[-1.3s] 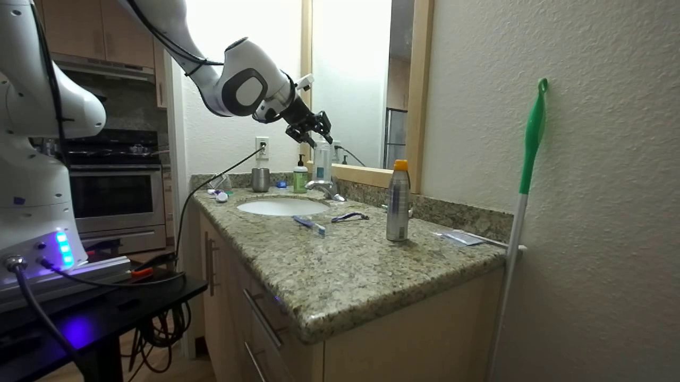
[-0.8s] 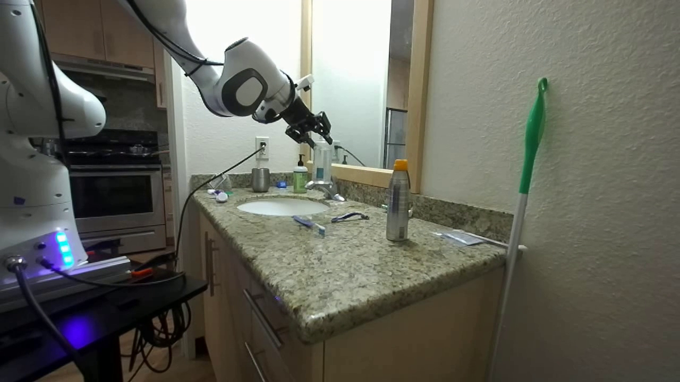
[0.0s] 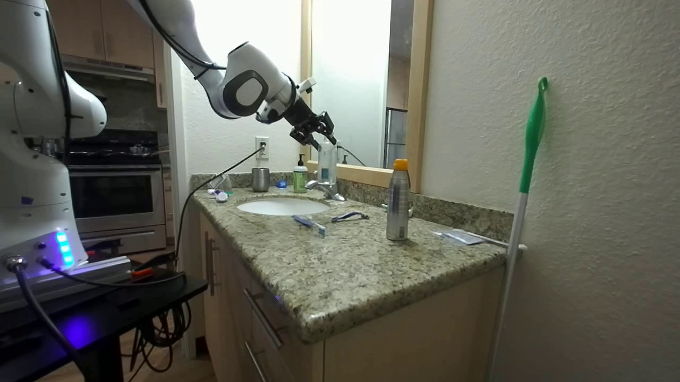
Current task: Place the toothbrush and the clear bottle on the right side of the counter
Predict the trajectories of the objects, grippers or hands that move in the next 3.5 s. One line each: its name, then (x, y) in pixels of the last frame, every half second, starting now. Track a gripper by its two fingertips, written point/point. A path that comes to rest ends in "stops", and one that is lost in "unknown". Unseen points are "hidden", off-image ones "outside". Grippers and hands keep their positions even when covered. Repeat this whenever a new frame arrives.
clear bottle: (327, 164) (324, 174) (325, 183) (326, 192) (331, 196) (340, 196) (339, 196) (335, 194)
gripper: (321, 149)/(334, 143) (319, 159)/(332, 153) (320, 166)/(334, 162) (320, 178)/(333, 174) (327, 179)/(340, 175) (335, 182)/(347, 178) (335, 182)/(347, 177) (321, 186)/(341, 183)

